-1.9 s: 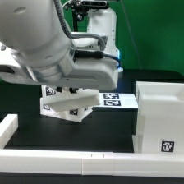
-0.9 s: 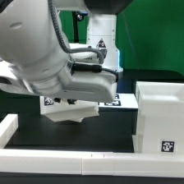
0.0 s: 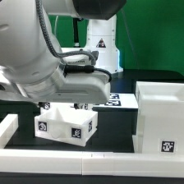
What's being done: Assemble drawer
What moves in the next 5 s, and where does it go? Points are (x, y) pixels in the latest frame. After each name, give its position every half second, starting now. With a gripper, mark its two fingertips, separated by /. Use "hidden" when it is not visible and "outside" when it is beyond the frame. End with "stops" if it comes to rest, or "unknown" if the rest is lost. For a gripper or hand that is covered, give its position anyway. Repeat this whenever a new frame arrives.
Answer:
gripper: (45, 105)/(75, 106) (43, 104)/(76, 105) (43, 92)/(76, 92) (39, 100)/(72, 89) (36, 104)/(63, 86) (39, 106)/(59, 86) (39, 102)/(43, 86) (42, 101)/(34, 87) (49, 98)/(28, 89) (48, 104)/(24, 98) (53, 119)/(29, 110)

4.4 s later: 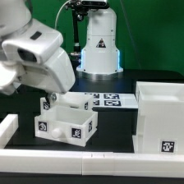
large white drawer with knob: (66, 126) (66, 126) (65, 126) (62, 125) (59, 125) (70, 125) (70, 126) (68, 125) (72, 126) (73, 125) (71, 122)
gripper: (48, 101)/(24, 94) (52, 116)/(28, 108) (52, 121)/(30, 112) (41, 117)/(39, 116) (39, 115)/(38, 114) (57, 107)/(57, 105) (56, 110)/(56, 108) (53, 107)/(53, 105) (66, 106)/(65, 104) (66, 105)/(66, 103) (65, 100)/(66, 98)

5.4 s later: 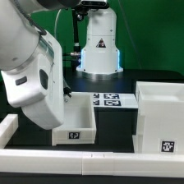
large white drawer with knob: (74, 120) (62, 124) (50, 124) (49, 122) (57, 121) (60, 121) (53, 121) (47, 122) (45, 122) (70, 124) (74, 124)
gripper: (67, 98)/(67, 96) (60, 102)/(60, 100) (54, 103)/(54, 103) (54, 104)/(54, 104) (64, 105)/(64, 105) (62, 105)/(62, 105) (62, 106)/(62, 105) (52, 105)/(53, 104) (40, 105)/(41, 104) (75, 104)/(76, 103) (73, 104)/(74, 103)

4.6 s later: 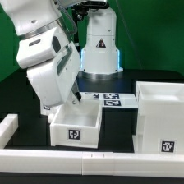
large white drawer with knob: (76, 124) (73, 124) (76, 129) (70, 129) (74, 130) (82, 134) (89, 134) (95, 133) (101, 132) (113, 131) (121, 134)
gripper: (75, 104)/(76, 103) (72, 104)/(72, 103) (78, 108)/(78, 108) (69, 110)/(69, 110) (68, 112)/(68, 112) (74, 115)/(74, 115) (79, 120)/(79, 119) (96, 113)/(96, 113) (99, 113)/(99, 112) (111, 114)/(110, 113) (112, 115)/(112, 115)

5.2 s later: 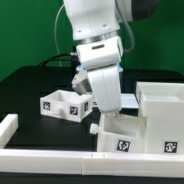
large white drawer with knob: (123, 137) (127, 139) (128, 139) (127, 139) (127, 139) (129, 139) (144, 139) (156, 139) (159, 139) stops
gripper: (115, 118)/(115, 117) (122, 119)/(122, 118) (120, 122)/(120, 121) (120, 123)/(120, 117) (100, 117)/(101, 105) (91, 135)/(92, 120) (106, 137)/(108, 121) (125, 137)/(125, 122) (111, 134)/(112, 119) (103, 130)/(106, 116) (95, 116)/(94, 106)

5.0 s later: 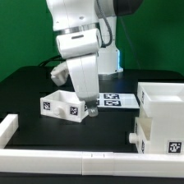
small white drawer with knob: (67, 106) (67, 106) (67, 106) (67, 106) (67, 106) (67, 106) (67, 106) (67, 106) (66, 105) (66, 104) (70, 103)
gripper: (95, 116)/(94, 106) (87, 111)/(85, 103) (77, 103)/(63, 99) (74, 104)/(55, 99) (55, 97)/(35, 94) (54, 97)/(35, 94) (55, 98)/(35, 95) (57, 106)/(37, 103) (50, 105)/(43, 104) (44, 104)/(43, 103) (56, 100)/(56, 99)

